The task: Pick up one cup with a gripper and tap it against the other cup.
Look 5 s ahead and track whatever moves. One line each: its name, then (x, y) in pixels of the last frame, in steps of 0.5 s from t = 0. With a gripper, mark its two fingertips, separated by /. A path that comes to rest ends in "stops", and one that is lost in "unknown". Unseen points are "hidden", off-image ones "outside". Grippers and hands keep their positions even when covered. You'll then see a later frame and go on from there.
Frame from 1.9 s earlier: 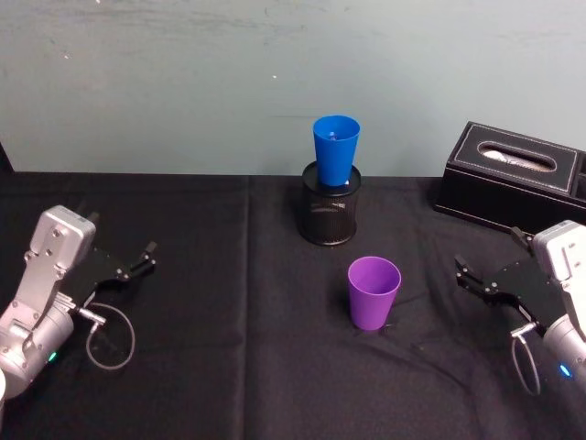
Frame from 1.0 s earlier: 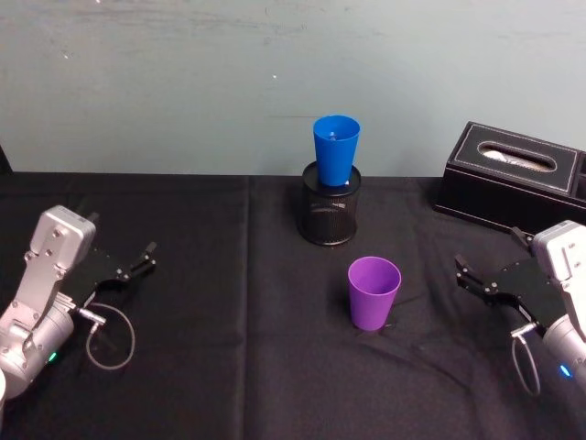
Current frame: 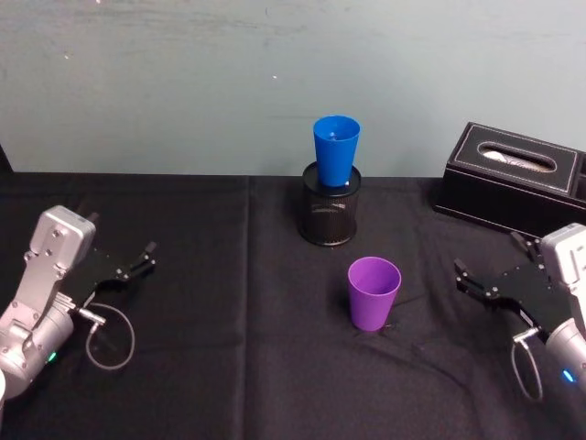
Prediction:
robot's right gripper: (459, 266)/(511, 240) (466, 276)/(519, 255) (456, 295)/(507, 273) (431, 305)/(480, 281) (406, 308)/(454, 281) (389, 311)/(435, 283) (375, 317)/(420, 287) (366, 313)/(409, 284) (355, 306)/(398, 277) (346, 298)/(389, 269) (340, 292)/(382, 264)

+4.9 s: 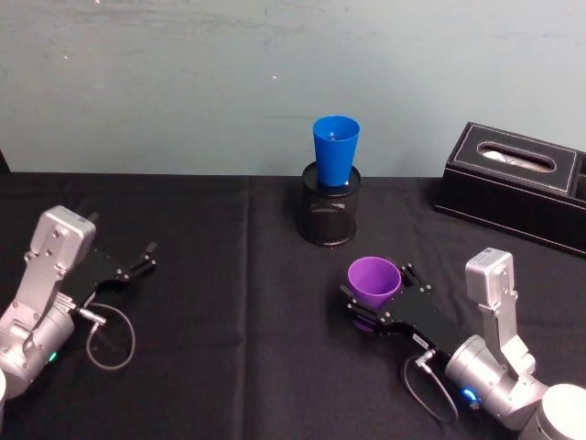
purple plastic cup: (373, 291) (373, 291) (372, 291) (372, 291) (373, 282) (375, 271) (376, 259) (382, 250) (390, 241) (397, 232) (397, 232)
robot's right gripper: (342, 293)/(383, 265) (340, 292)/(381, 264) (344, 288)/(377, 266) (345, 288)/(376, 267) (345, 288)/(376, 267) (344, 276)/(376, 255) (345, 258)/(378, 236) (364, 229)/(399, 207) stops

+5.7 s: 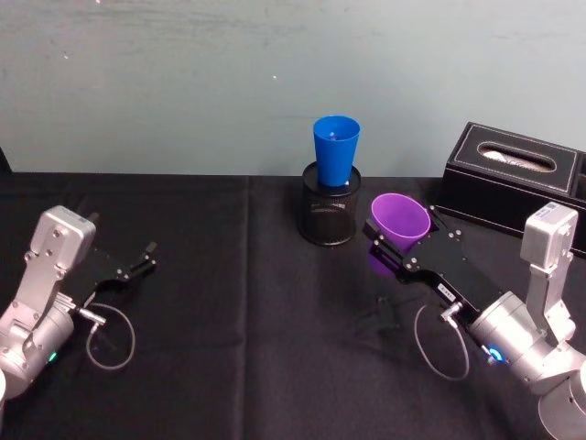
purple plastic cup: (397, 232) (397, 232) (396, 228) (394, 218) (390, 201) (384, 182) (377, 169) (372, 162) (368, 158) (364, 153) (361, 148)
robot's right gripper: (367, 226)/(401, 205) (367, 226)/(401, 205) (367, 226)/(401, 205) (364, 217)/(399, 197) (362, 191)/(398, 174) (356, 172)/(392, 157) (350, 159)/(386, 145) (344, 152)/(380, 137) (340, 148)/(375, 134) (336, 142)/(371, 126) (334, 137)/(369, 121)

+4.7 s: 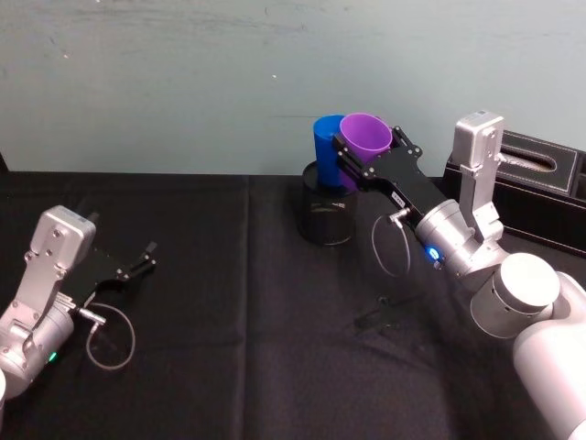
purple plastic cup: (363, 150) (361, 146) (360, 145) (360, 144) (361, 147) (363, 151) (366, 157) (371, 166) (375, 174) (378, 188) (380, 201)
robot's right gripper: (335, 141)/(370, 125) (333, 136)/(368, 121) (333, 134)/(368, 119) (333, 134)/(367, 119) (333, 134)/(367, 119) (334, 140)/(369, 124) (337, 148)/(372, 131) (343, 159)/(378, 142) (347, 165)/(382, 148) (348, 178)/(383, 160) (351, 193)/(385, 173)

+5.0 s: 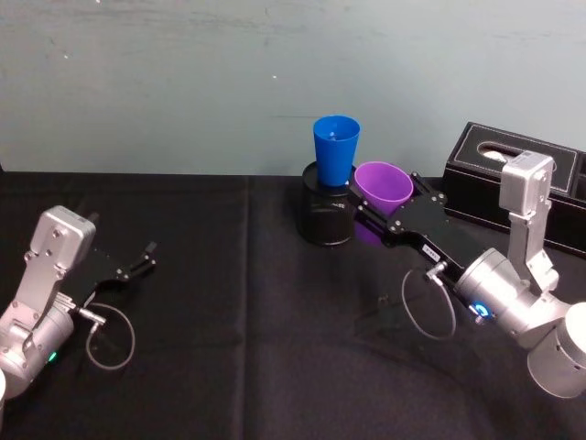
purple plastic cup: (380, 201) (381, 210) (383, 219) (384, 229) (386, 244) (389, 263) (388, 282) (386, 292) (383, 295) (376, 287) (374, 285)
robot's right gripper: (351, 193)/(385, 173) (351, 215)/(385, 192) (354, 221)/(388, 198) (354, 220)/(387, 197) (358, 236)/(392, 213) (359, 258)/(391, 236) (361, 276)/(393, 254) (358, 290)/(389, 267) (355, 291)/(386, 268) (349, 282)/(379, 260) (346, 282)/(376, 259)

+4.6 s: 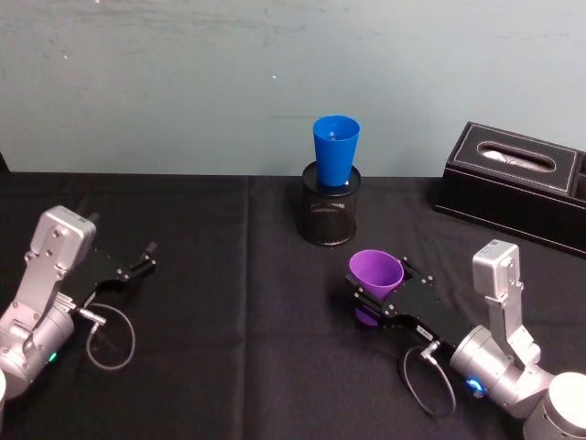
robot's right gripper: (347, 282)/(378, 259) (346, 282)/(377, 259) (346, 282)/(377, 259) (343, 286)/(382, 256) (343, 286)/(383, 256) (344, 283)/(384, 253) (346, 274)/(388, 244) (349, 263)/(392, 233) (351, 257)/(394, 228) (359, 251)/(405, 225) (361, 252)/(407, 225)

